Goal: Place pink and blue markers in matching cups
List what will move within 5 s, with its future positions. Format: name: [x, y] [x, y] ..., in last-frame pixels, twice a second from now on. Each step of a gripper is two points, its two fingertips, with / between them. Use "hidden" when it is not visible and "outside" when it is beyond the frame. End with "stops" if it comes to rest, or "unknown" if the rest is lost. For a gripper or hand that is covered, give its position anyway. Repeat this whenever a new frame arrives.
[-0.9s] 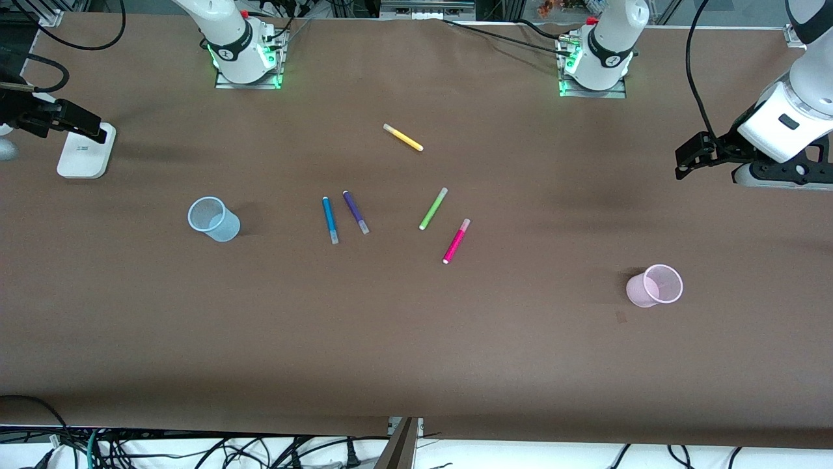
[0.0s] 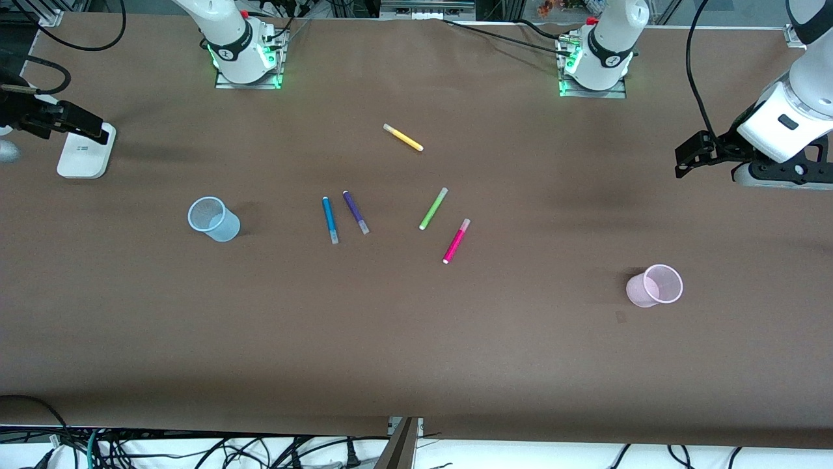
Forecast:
blue marker: [331, 220] [331, 220] [331, 220] [331, 220] [331, 220] [331, 220] hidden hidden hidden hidden [223, 212]
pink marker: [457, 241] [457, 241] [457, 241] [457, 241] [457, 241] [457, 241] [460, 242] [463, 244] hidden hidden [682, 280]
robot's left gripper: [678, 173]/[730, 176] [665, 165]/[716, 169] [579, 174]/[623, 185] [525, 223]/[563, 234] [468, 230]/[502, 237] [452, 226]/[485, 233] [455, 224]/[475, 229] [464, 228]/[470, 230] [525, 235]/[531, 237] [615, 235]/[621, 239] [695, 252]/[701, 258]
robot's right gripper: [52, 135]/[105, 140] [94, 157]/[144, 159] [181, 200]/[226, 195] [251, 237]/[290, 231] [294, 243]/[330, 240] [308, 242]/[342, 239] [315, 242]/[343, 239] [329, 241]/[335, 240] [316, 249]/[322, 247] [267, 225]/[272, 220] [241, 221]/[243, 214]

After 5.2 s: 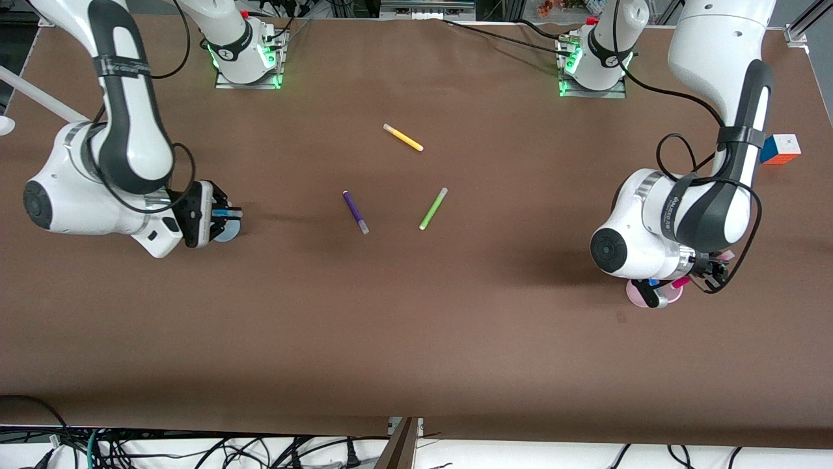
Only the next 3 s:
pink marker: [682, 280] [664, 284] stops
robot's left gripper: [720, 257]/[725, 263] [707, 264]/[711, 271] [685, 254]/[706, 280] [656, 231]/[703, 251] [672, 202]/[727, 211] [672, 180]/[724, 181] [669, 179]/[721, 179]
robot's right gripper: [236, 217]/[237, 210] [223, 207]/[223, 200] [214, 222]/[215, 197] [175, 234]/[191, 199] [160, 221]/[189, 202] [127, 196]/[173, 185] [50, 148]/[106, 143]

